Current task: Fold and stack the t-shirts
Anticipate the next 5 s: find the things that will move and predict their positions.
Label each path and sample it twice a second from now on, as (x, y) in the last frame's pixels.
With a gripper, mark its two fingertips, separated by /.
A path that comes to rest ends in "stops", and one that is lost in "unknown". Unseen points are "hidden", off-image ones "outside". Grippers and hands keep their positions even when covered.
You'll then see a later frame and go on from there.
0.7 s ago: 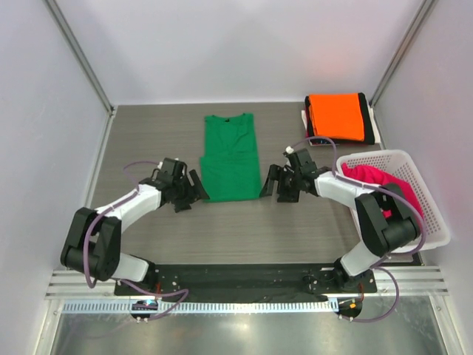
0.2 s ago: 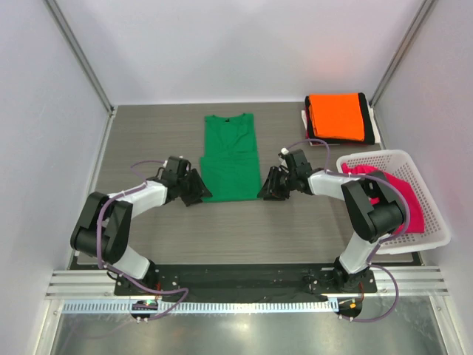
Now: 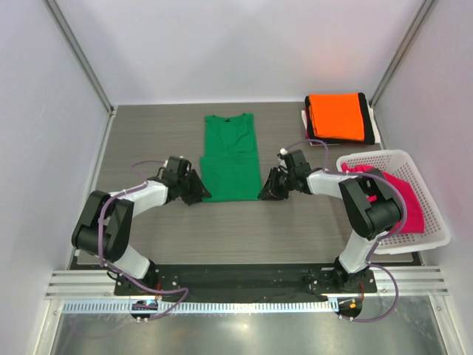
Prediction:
green t-shirt: (231, 159) (230, 162) (235, 183) (240, 193) (243, 192) (240, 184) (240, 180) (241, 180) (234, 184) stops
robot's left gripper: (204, 199)/(210, 195) (207, 199)/(207, 199) (216, 217)/(217, 217) (211, 209)/(211, 209) (208, 180)/(208, 180) (206, 160)/(206, 160) (189, 162)/(206, 152) (181, 186)/(200, 177) (170, 191)/(190, 182) (159, 200)/(180, 192) (151, 201)/(172, 194)
robot's right gripper: (259, 197)/(262, 198) (259, 198)/(259, 198) (269, 211)/(270, 211) (284, 211)/(284, 211) (282, 174)/(282, 174) (271, 152)/(271, 152) (258, 146)/(277, 150) (260, 184)/(277, 189) (234, 211)/(253, 214) (264, 182)/(282, 191) (254, 173)/(267, 181)

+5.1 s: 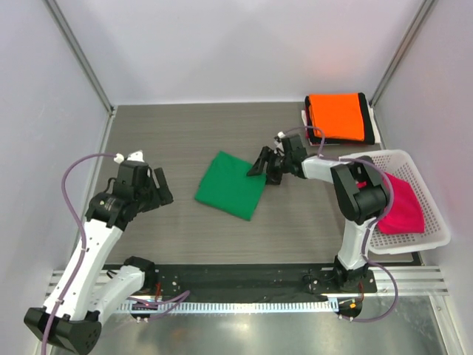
green t-shirt: (232, 185) (219, 189) (258, 160) (303, 131) (320, 109) (328, 110) (335, 111) (339, 115) stops
robot's right gripper: (248, 175)/(259, 182) (244, 187)/(244, 187) (274, 146)/(275, 146) (308, 114)/(309, 114) (333, 86)/(333, 86) (336, 93)/(336, 92) (351, 93)/(352, 93) (358, 102)/(382, 102) (348, 63)/(370, 71) (316, 102)/(330, 112) (319, 75)/(333, 87)

